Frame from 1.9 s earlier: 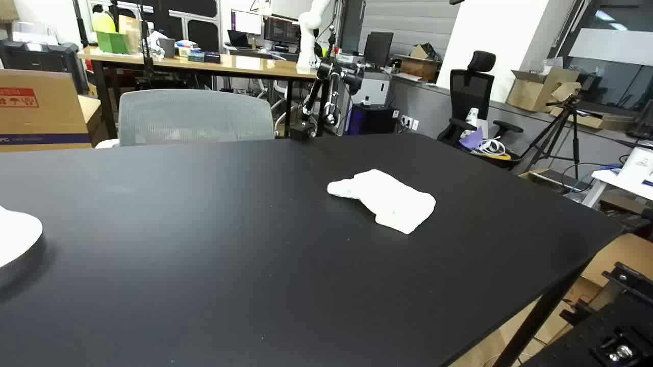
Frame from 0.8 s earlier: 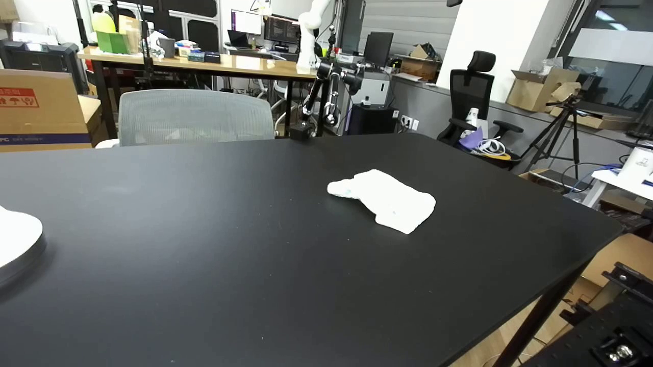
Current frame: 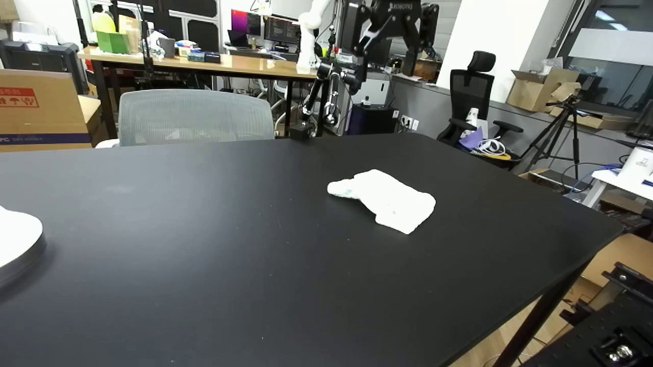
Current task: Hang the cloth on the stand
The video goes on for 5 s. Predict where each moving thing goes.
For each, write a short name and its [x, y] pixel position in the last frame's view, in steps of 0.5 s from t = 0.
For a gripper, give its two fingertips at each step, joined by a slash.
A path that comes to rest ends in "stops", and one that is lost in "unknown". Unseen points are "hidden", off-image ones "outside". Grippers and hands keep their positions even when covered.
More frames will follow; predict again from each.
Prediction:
white cloth with green pattern: [388, 200] [388, 200] [388, 200] [388, 200] [388, 200] [388, 200] [388, 201] [383, 187] [365, 128] [362, 96] [355, 110]
gripper: [405, 75]/[363, 80] [411, 114]/[371, 122] [401, 116]/[362, 122] [396, 149]/[360, 158] [399, 171]/[367, 181] [388, 182]/[371, 188] [378, 187]/[377, 187] [380, 157]/[380, 157] [388, 57]/[387, 57] outside outside

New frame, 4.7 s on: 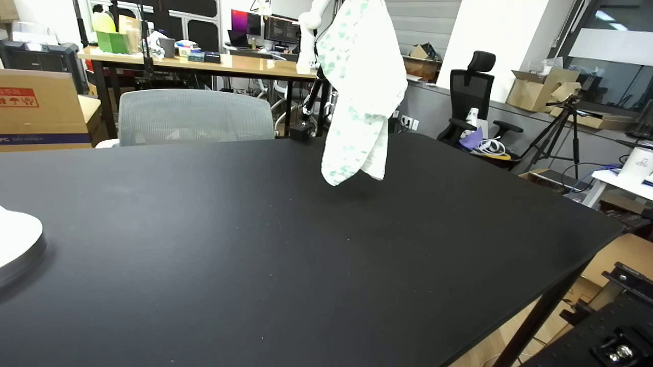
white cloth with green pattern: [362, 88] [352, 121] [342, 154] [333, 185] stops
gripper: outside outside outside [377, 11]/[349, 12] [384, 31]/[338, 36] [378, 82]/[330, 84] [375, 118]/[331, 120] [374, 121]/[330, 124] [373, 144]/[333, 149] [374, 154]/[335, 160] [368, 183]/[334, 191]

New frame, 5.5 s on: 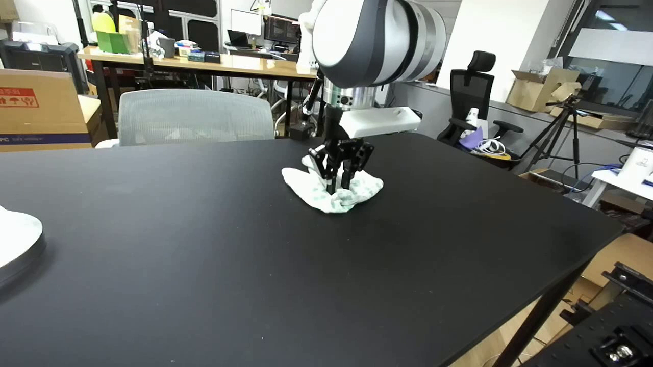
white cloth with green pattern: [333, 186] [325, 182] [308, 173] [297, 142] [294, 106] [298, 75] [307, 65] [316, 64] [325, 64] [339, 85] [342, 113]
gripper: [345, 189]/[331, 192] [325, 175]/[325, 175] [310, 147]/[310, 147] [304, 100]/[303, 100] [307, 59]/[307, 59] [308, 23]/[307, 24] [316, 9]/[316, 9] [328, 10]/[328, 10] [341, 11]/[341, 11] [365, 43]/[365, 43] [359, 79]/[358, 79]

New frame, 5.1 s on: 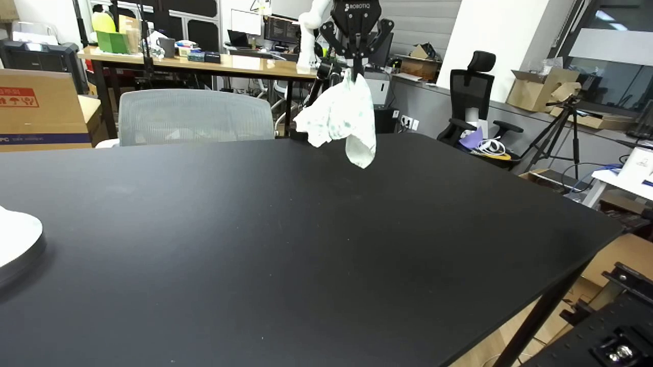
white cloth with green pattern: [342, 117] [334, 119] [334, 119] [325, 140] [326, 164] [330, 183] stops
gripper: [356, 81]/[355, 81] [346, 86]/[345, 86] [354, 78]/[334, 78] [361, 52]/[316, 50] [358, 60]/[309, 61] [359, 94]/[314, 102] [363, 146]/[329, 160] [363, 166]/[329, 178] [365, 171]/[332, 184] [368, 195]/[342, 207] [348, 190]/[339, 194]

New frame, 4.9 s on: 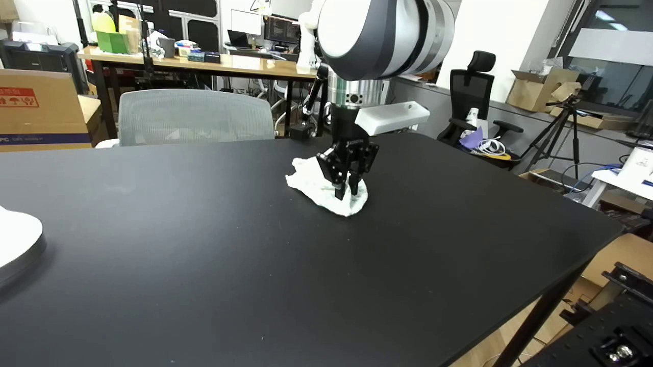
white cloth with green pattern: [330, 187] [319, 175] [295, 146] [303, 125] [311, 104] [318, 95] [324, 110] [325, 119] [322, 124] [321, 138] [318, 183]
gripper: [352, 192]/[340, 197] [326, 163]/[325, 164] [307, 99]/[307, 99] [312, 56]/[311, 56] [330, 30]/[330, 30] [354, 40]/[353, 40] [366, 69]/[365, 69] [381, 92]/[380, 92] [393, 97]/[370, 100] [401, 91]/[356, 95] [394, 100]/[365, 100]

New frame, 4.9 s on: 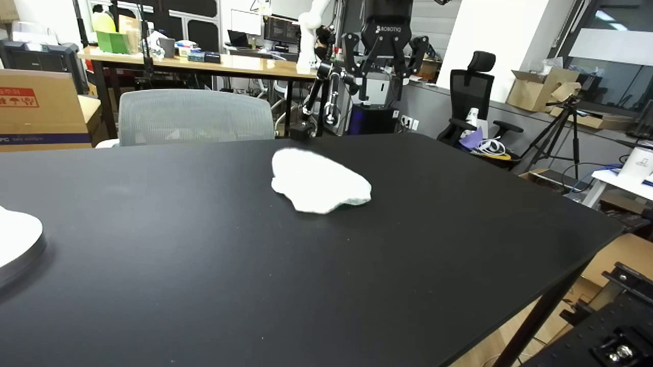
gripper: [395, 99]/[363, 99] [379, 114]/[371, 115] [370, 136]/[353, 140] [373, 158]/[338, 171] [373, 201]/[337, 213] [363, 212]/[347, 217] [352, 210]/[351, 210] [352, 187]/[342, 189] [372, 174]/[347, 182] [368, 181]/[343, 193] [354, 188]/[343, 194]

